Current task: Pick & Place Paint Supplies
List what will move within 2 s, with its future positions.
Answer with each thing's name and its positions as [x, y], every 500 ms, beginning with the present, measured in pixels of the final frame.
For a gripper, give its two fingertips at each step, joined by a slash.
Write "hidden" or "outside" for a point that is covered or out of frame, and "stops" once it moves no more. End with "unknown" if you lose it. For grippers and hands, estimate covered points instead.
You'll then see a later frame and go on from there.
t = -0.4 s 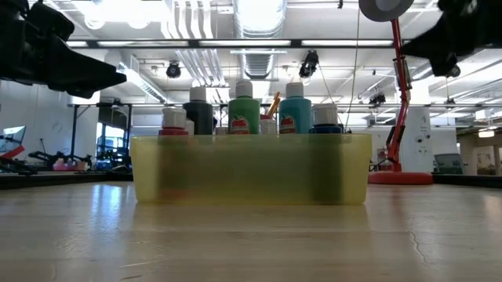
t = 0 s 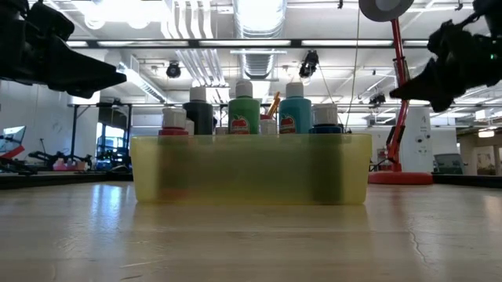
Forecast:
robot's right gripper: [389, 93]/[389, 93] [397, 107]/[397, 108] stops

